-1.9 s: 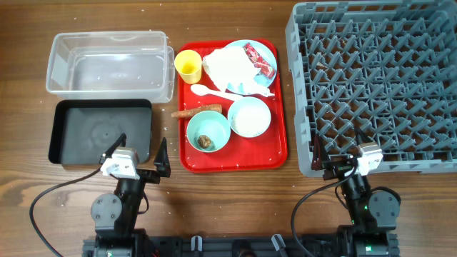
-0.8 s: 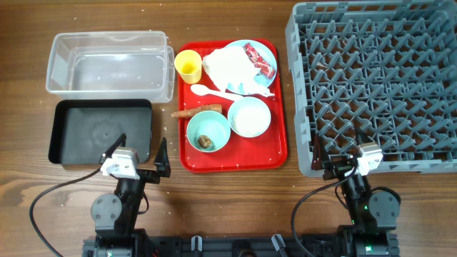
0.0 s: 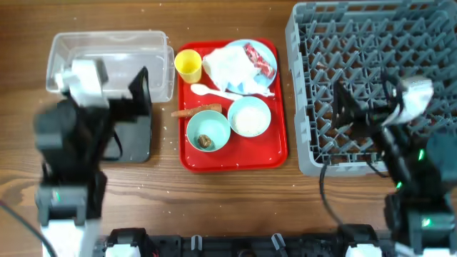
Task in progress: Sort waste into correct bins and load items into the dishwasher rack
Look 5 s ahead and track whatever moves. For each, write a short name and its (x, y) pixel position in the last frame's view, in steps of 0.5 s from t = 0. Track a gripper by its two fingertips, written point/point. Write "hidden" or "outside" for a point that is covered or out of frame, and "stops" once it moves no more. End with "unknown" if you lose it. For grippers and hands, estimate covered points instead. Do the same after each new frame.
crumpled white napkin: (233, 69) (233, 69) (233, 69) (233, 69) (243, 74) (162, 51) (113, 50) (114, 69) stops
red wrapper: (259, 61) (259, 61) (259, 61) (259, 61) (264, 62) (259, 64) (257, 65) (257, 65) (258, 66) (260, 71) (262, 70)
robot's left gripper: (100, 70)/(145, 72) (172, 42)/(207, 45) (208, 99)/(236, 103) (235, 53)/(265, 63) (250, 64)/(251, 64) outside (111, 47)/(129, 40) (174, 16)/(207, 16) (247, 52)/(275, 53) (255, 61)/(256, 61) (249, 50)/(254, 50)
robot's right gripper: (335, 83)/(380, 74) (314, 64)/(350, 57) (305, 72)/(337, 71) (304, 78)/(336, 79) (304, 79)/(336, 79) (304, 78)/(336, 78) (304, 77)/(336, 77) (304, 76)/(336, 76) (304, 78)/(336, 79) (304, 81)/(335, 82) (304, 82)/(336, 84)

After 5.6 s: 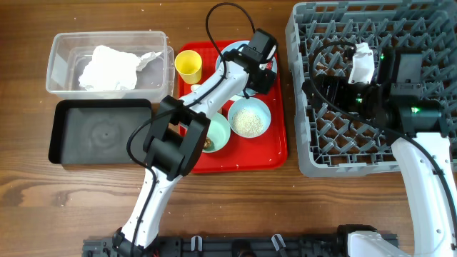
red wrapper: (264, 68) (223, 69) (148, 71) (127, 69) stops
green bowl: (208, 131) (208, 131) (208, 131) (208, 131) (208, 131) (202, 133) (130, 116) (96, 114) (66, 111) (79, 114) (137, 124)
brown food scrap: (205, 141) (205, 141) (205, 141) (205, 141) (205, 141) (198, 143) (131, 124) (99, 126) hidden (54, 127) (57, 141)
robot's left gripper: (248, 74)/(268, 83) (249, 64)/(249, 64) (112, 56)/(124, 49) (155, 83)/(189, 79) (211, 133)/(232, 142) (218, 142)/(218, 142) (156, 102)/(156, 102) (92, 99)/(92, 99) (67, 98)/(67, 98) (45, 103)/(45, 103) (108, 66)/(108, 66)

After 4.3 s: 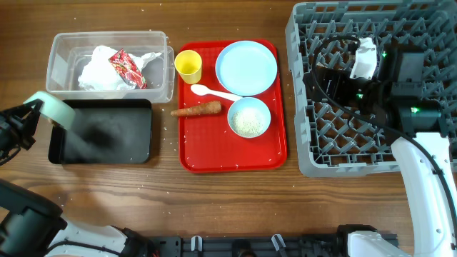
green bowl: (51, 109) (109, 119) (167, 129) (209, 137) stops
brown food scrap: (52, 121) (56, 134) (59, 147) (62, 157) (62, 157) (62, 157) (62, 157) hidden (62, 157) stops
light blue bowl: (249, 117) (249, 117) (249, 117) (249, 117) hidden hidden hidden (132, 99) (102, 121) (79, 111) (87, 107)
white rice: (248, 122) (248, 122) (248, 122) (248, 122) hidden hidden hidden (125, 108) (98, 145) (87, 143) (87, 143)
robot's left gripper: (42, 101)/(41, 101) (50, 103)/(50, 103) (205, 110)/(205, 110) (218, 118)/(239, 127) (261, 125)/(269, 139) (262, 130)/(264, 134) (253, 113)/(253, 113) (146, 86)/(146, 86) (97, 113)/(97, 113) (67, 105)/(67, 105) (69, 104)/(69, 104)

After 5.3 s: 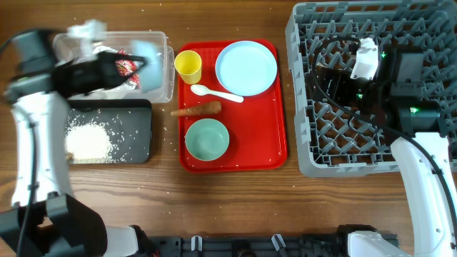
light blue bowl: (148, 66) (214, 84) (234, 100) (254, 116) (259, 120) stops
carrot: (198, 109) (198, 109) (198, 109) (198, 109) (198, 109) (184, 109) (98, 105) (101, 128) (99, 132) (96, 133) (95, 134)
yellow cup: (189, 66) (189, 66) (189, 66) (189, 66) hidden (190, 56) stops
robot's left gripper: (150, 61)/(150, 61) (265, 126)/(265, 126) (246, 105)/(261, 118) (183, 71)/(210, 72) (191, 102)/(208, 113) (199, 110)/(201, 112) (72, 103)/(75, 100) (93, 144)/(95, 128) (127, 79)/(150, 66) (185, 133)/(206, 138) (195, 126)/(205, 127)
robot's right gripper: (307, 78)/(339, 81) (307, 78)/(339, 81) (307, 76)/(339, 79) (288, 76)/(321, 75) (284, 79)/(321, 77) (285, 79)/(322, 77) (285, 77)/(322, 75) (287, 76)/(325, 74) (287, 74)/(325, 72) (287, 75)/(325, 73) (280, 80)/(316, 79)

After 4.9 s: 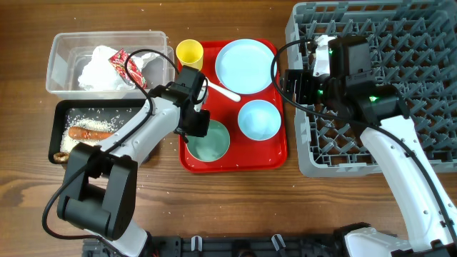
green bowl: (208, 141) (217, 137) (216, 137) (216, 148) (244, 120) (290, 66) (326, 26) (320, 35) (313, 45) stops
light blue bowl: (259, 120) (259, 120) hidden hidden hidden hidden (261, 121) (260, 121) (260, 122) (254, 133) (343, 75)
robot's left gripper: (191, 129)/(203, 131) (167, 84)/(190, 79) (147, 75)/(172, 64) (143, 77)/(172, 65) stops
robot's right gripper: (280, 81)/(316, 80) (245, 97)/(275, 91) (233, 134)/(248, 130) (236, 148)/(236, 148) (292, 74)/(293, 74) (343, 7)/(344, 7) (312, 32)/(328, 12) (284, 39)/(314, 15) (262, 138)/(284, 139) (273, 141)/(275, 141) (354, 79)/(355, 79)

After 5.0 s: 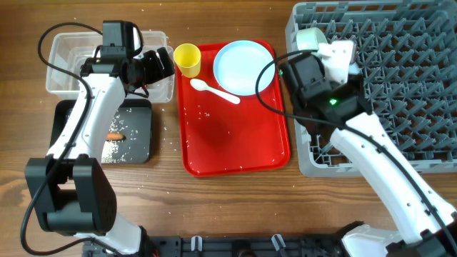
light blue bowl: (343, 75) (352, 75) (341, 76) (327, 86) (321, 91) stops
light blue plate: (244, 68) (244, 68) (244, 68) (244, 68) (244, 68) (244, 68) (245, 76) (245, 79) (244, 83) (257, 71) (289, 36)
white plastic spoon: (214, 91) (214, 91) (214, 91) (214, 91) (214, 91) (214, 91) (210, 97) stops
robot's right gripper: (354, 79)/(355, 79) (358, 65)/(358, 65) (345, 69)/(348, 66) (307, 77)/(328, 52) (221, 66)/(251, 50) (237, 52)/(260, 53) (255, 85)/(266, 88) (258, 86)/(271, 89) (263, 101)/(267, 102) (272, 91)/(273, 91) (393, 30)/(393, 30)

